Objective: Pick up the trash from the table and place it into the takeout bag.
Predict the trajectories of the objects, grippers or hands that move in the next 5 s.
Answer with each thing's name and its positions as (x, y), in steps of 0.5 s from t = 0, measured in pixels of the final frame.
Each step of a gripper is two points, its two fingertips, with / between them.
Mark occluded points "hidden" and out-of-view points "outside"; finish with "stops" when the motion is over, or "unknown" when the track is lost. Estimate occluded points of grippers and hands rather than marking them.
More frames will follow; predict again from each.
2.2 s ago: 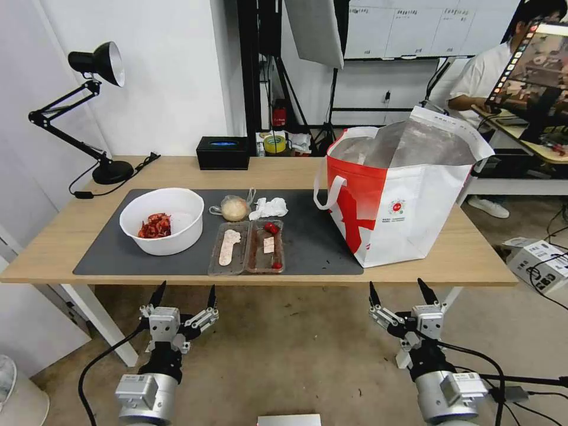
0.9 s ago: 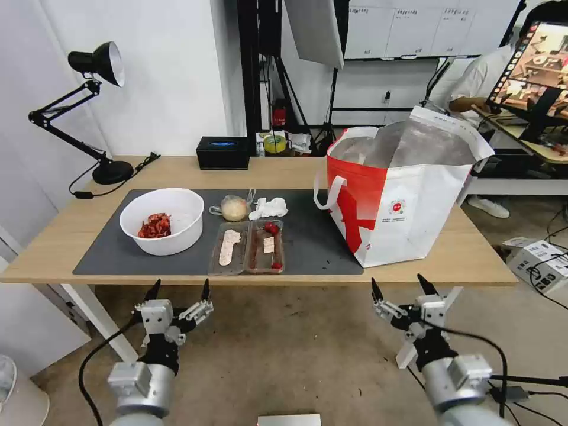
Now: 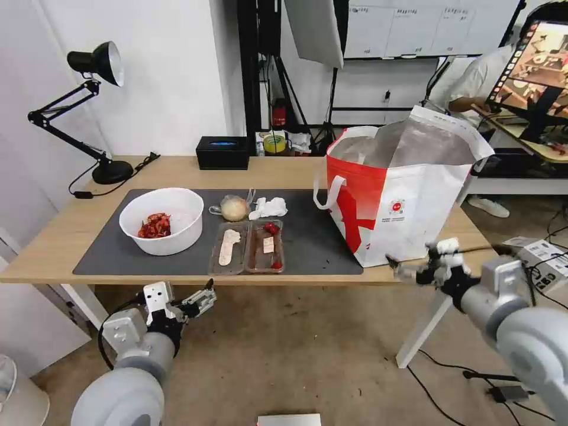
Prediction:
robot's left gripper: (170, 292)/(212, 280) (180, 293)/(221, 282) (205, 284)/(236, 262) (226, 276)/(248, 248) (225, 278)/(248, 250) (229, 281)/(251, 253) (232, 280)/(253, 253) (234, 279)/(255, 252) (235, 278)/(256, 250) (234, 278)/(254, 250) (231, 267)/(248, 238)

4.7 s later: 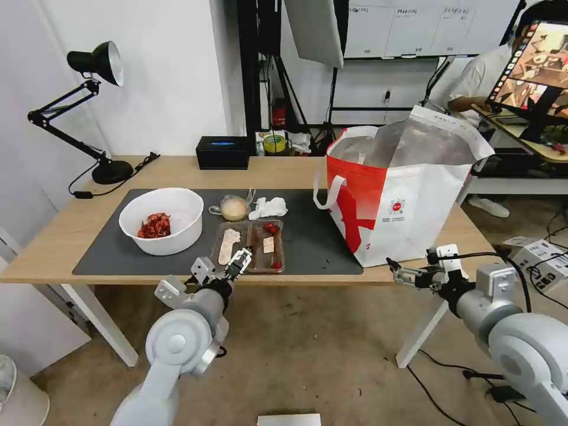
clear plastic clamshell food box: (248, 248) (246, 243) (261, 245) stops
robot's left gripper: (233, 275)/(252, 247) (227, 257)/(242, 227) (227, 246)/(241, 217) (232, 228)/(259, 210) (241, 213)/(271, 227) (261, 237)/(270, 245) (263, 248)/(263, 248) (261, 251)/(261, 251) stops
robot's right gripper: (429, 253)/(388, 261) (428, 255)/(387, 263) (427, 256)/(386, 263) (423, 251)/(383, 257) (406, 240)/(370, 242) (379, 241)/(349, 238) (343, 246)/(319, 237) (326, 238)/(303, 224) (311, 236)/(286, 221) (296, 242)/(268, 228) (291, 242)/(263, 229)

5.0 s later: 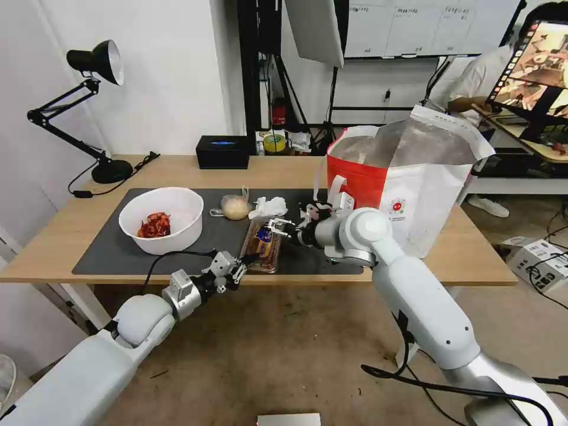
clear plastic clamshell food box: (261, 245) (261, 245) (260, 245) (260, 246) (260, 245) (278, 225) (304, 155) (337, 137) (373, 134) hidden hidden
robot's left gripper: (259, 255)/(259, 255) (260, 254)/(260, 254) (260, 253)/(260, 254) (260, 253)/(260, 253) (246, 245)/(246, 245) (229, 241)/(231, 242) (222, 240)/(240, 252) (218, 242)/(250, 262) (217, 241)/(249, 261) (219, 241)/(251, 261) (210, 235)/(243, 254)
robot's right gripper: (291, 242)/(263, 229) (281, 245)/(253, 231) (277, 246)/(256, 236) (269, 247)/(263, 244) (267, 244)/(267, 244) (285, 221)/(285, 221) (309, 150)/(309, 149) (392, 97)/(392, 97) (395, 124)/(395, 124) (401, 145)/(388, 136) (406, 110)/(371, 100)

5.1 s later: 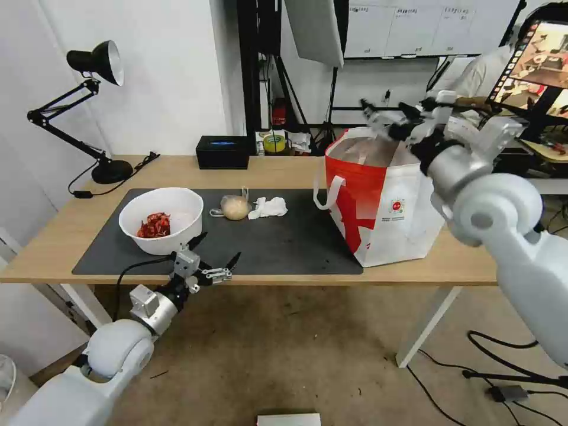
robot's left gripper: (205, 234)/(239, 253) (172, 241)/(210, 256) (153, 263)/(192, 276) (146, 275)/(185, 285) (147, 276)/(186, 287) (148, 276)/(187, 287) (149, 273)/(188, 284) (145, 275)/(185, 285) stops
robot's right gripper: (395, 105)/(356, 107) (377, 171)/(339, 187) (394, 237)/(356, 250) (392, 273)/(355, 282) (391, 275)/(353, 285) (380, 272)/(344, 283) (353, 253)/(318, 269) (300, 222)/(268, 237) (289, 201)/(258, 210) (288, 197)/(259, 204) (283, 202)/(255, 210)

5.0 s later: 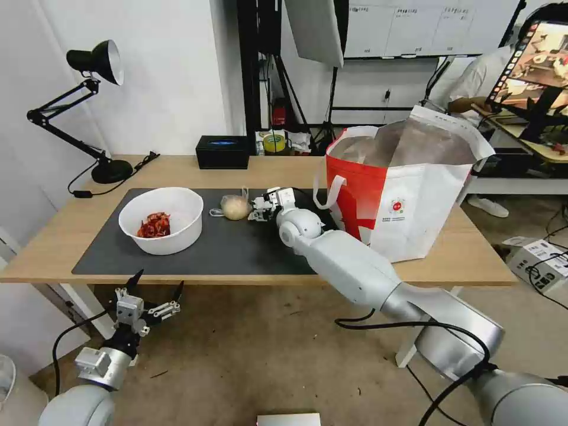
crumpled white tissue: (269, 208) (265, 207) (264, 204) (263, 196) (304, 164) (345, 132) (377, 113) (371, 145) hidden hidden hidden
robot's left gripper: (143, 272)/(183, 282) (141, 271)/(181, 282) (142, 270)/(183, 280) (144, 270)/(185, 281) (149, 271)/(189, 282) (156, 275)/(196, 286) (156, 275)/(197, 286) (156, 272)/(197, 284) (154, 269)/(195, 281) (151, 268)/(192, 279) (149, 271)/(190, 282)
robot's right gripper: (283, 202)/(255, 210) (279, 206)/(255, 213) (274, 211)/(264, 212) (267, 201)/(267, 201) (287, 156)/(286, 156) (371, 109)/(371, 109) (390, 117)/(377, 118) (406, 119)/(369, 122) (410, 123)/(367, 126) (363, 158)/(326, 175) (386, 236)/(350, 251)

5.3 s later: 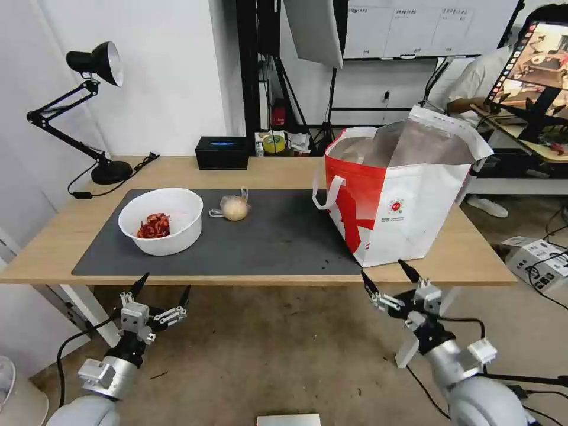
robot's left gripper: (148, 275)/(190, 286) (146, 281)/(187, 292) (147, 281)/(187, 292) (146, 278)/(186, 290) (145, 277)/(186, 288) (140, 278)/(181, 289) (137, 279)/(178, 290) (133, 280)/(175, 290) stops
robot's right gripper: (400, 264)/(364, 275) (402, 278)/(365, 288) (398, 277)/(362, 287) (387, 268)/(351, 279) (336, 245)/(302, 261) (304, 212)/(273, 227) (270, 199)/(241, 212) (259, 192)/(232, 205) (249, 195)/(223, 208) (245, 201)/(221, 214) (244, 205)/(230, 213)

